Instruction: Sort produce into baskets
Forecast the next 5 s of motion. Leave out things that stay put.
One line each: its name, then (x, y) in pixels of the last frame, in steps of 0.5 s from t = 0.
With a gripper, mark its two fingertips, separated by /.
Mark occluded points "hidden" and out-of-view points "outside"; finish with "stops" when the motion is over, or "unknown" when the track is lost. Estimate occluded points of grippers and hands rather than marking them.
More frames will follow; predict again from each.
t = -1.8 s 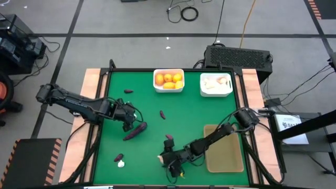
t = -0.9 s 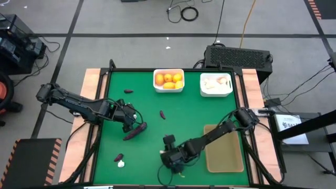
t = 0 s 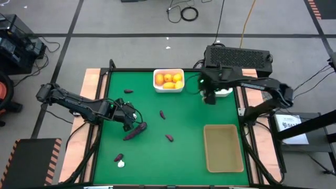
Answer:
pale small onion: (204, 93) (208, 86) stops
white garlic bulb: (121, 164) (121, 164) (121, 164) (121, 164) (121, 164) (121, 164) hidden hidden (130, 154) (151, 140) (179, 110)
robot's left gripper: (130, 110)/(134, 119) (130, 110)/(134, 119) (130, 110)/(134, 119) (131, 123)/(133, 132) (122, 146)/(123, 155) (123, 160)/(120, 171) (123, 159)/(119, 170) (122, 159)/(119, 167) (124, 162)/(122, 167) (149, 140)/(148, 145) (180, 106)/(180, 111)
robot's right gripper: (206, 92)/(207, 87) (215, 82)/(218, 77) (216, 82)/(220, 75) (194, 87)/(197, 79) (181, 122)/(179, 111) (178, 141)/(176, 130) (176, 144)/(174, 133) (176, 144)/(174, 133) (176, 144)/(174, 133) (183, 143)/(182, 133) (194, 146)/(195, 135)

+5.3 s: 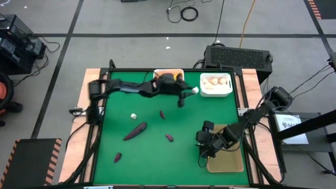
white garlic bulb: (195, 90) (207, 80) stops
white garlic bulb: (133, 116) (133, 116) (133, 116) (133, 116) hidden hidden hidden hidden hidden hidden (180, 92)
robot's left gripper: (194, 90)/(194, 94) (206, 80)/(207, 83) (205, 77)/(207, 80) (203, 76)/(206, 82) (179, 88)/(180, 95) (150, 109)/(150, 116) (137, 113)/(140, 120) (131, 113)/(134, 119) (132, 114)/(135, 119) (139, 111)/(141, 115) (177, 91)/(179, 94)
robot's right gripper: (195, 145)/(197, 134) (194, 145)/(196, 135) (193, 146)/(194, 136) (189, 145)/(190, 135) (189, 145)/(190, 135) (189, 147)/(190, 136) (190, 147)/(190, 136) (190, 146)/(190, 136) (189, 146)/(190, 136) (189, 146)/(190, 136) (188, 143)/(189, 133)

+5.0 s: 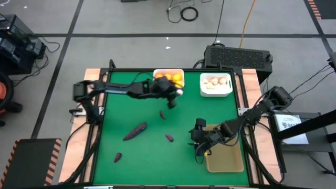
white garlic bulb: (180, 92) (204, 86) (212, 85) stops
robot's left gripper: (177, 91)/(179, 94) (206, 84)/(207, 88) (212, 84)/(213, 87) (210, 81)/(212, 86) (201, 84)/(203, 90) (172, 87)/(174, 94) (152, 88)/(153, 95) (135, 107)/(135, 114) (129, 95)/(133, 100) (126, 93)/(131, 97) (127, 94)/(132, 98)
robot's right gripper: (188, 143)/(189, 133) (191, 142)/(191, 131) (191, 141)/(191, 131) (191, 142)/(191, 131) (190, 142)/(191, 131) (185, 139)/(187, 129) (176, 133)/(179, 123) (173, 128)/(175, 119) (153, 135)/(151, 124) (142, 134)/(139, 122) (142, 133)/(140, 123)

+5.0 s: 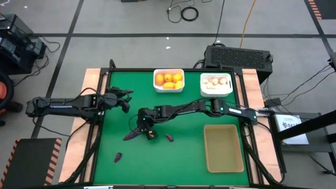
large purple eggplant: (135, 132) (139, 130) (166, 134) (193, 139) (211, 141) (225, 144) stops
robot's left gripper: (127, 94)/(132, 98) (130, 94)/(134, 98) (130, 94)/(134, 98) (130, 94)/(134, 99) (130, 94)/(134, 99) (130, 94)/(134, 98) (129, 94)/(134, 98) (129, 95)/(134, 99) (132, 98)/(135, 104) (131, 101)/(134, 108) (131, 100)/(134, 107)
robot's right gripper: (142, 133)/(140, 123) (144, 128)/(143, 124) (176, 133)/(175, 128) (211, 139)/(213, 133) (231, 147)/(237, 144) (228, 150)/(235, 146) (226, 153)/(235, 148) (191, 142)/(196, 133) (162, 136)/(165, 126) (153, 119)/(160, 112) (157, 117)/(164, 111)

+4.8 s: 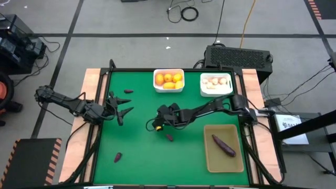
robot's right gripper: (156, 117)/(163, 110) (159, 116)/(162, 112) (161, 118)/(162, 117) (189, 129)/(190, 128) (216, 138)/(217, 137) (220, 137)/(223, 134) (216, 138)/(219, 133) (198, 130)/(201, 125) (158, 109)/(159, 102) (135, 95)/(136, 87) (128, 92)/(130, 84)

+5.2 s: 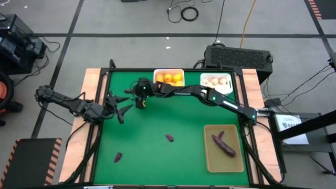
small dark purple eggplant: (129, 91) hidden hidden (119, 117) (119, 121) (118, 126) hidden hidden hidden hidden hidden
robot's left gripper: (131, 98)/(134, 105) (125, 91)/(129, 95) (127, 90)/(131, 94) (128, 89)/(131, 94) (131, 96)/(134, 100) (123, 116)/(126, 122) (121, 122)/(124, 128) (115, 125)/(118, 131) (116, 127)/(117, 131) (124, 129)/(125, 132) (169, 134)/(168, 136)
robot's right gripper: (130, 98)/(131, 90) (154, 109)/(154, 100) (174, 119)/(173, 109) (192, 119)/(193, 107) (189, 134)/(190, 124) stops

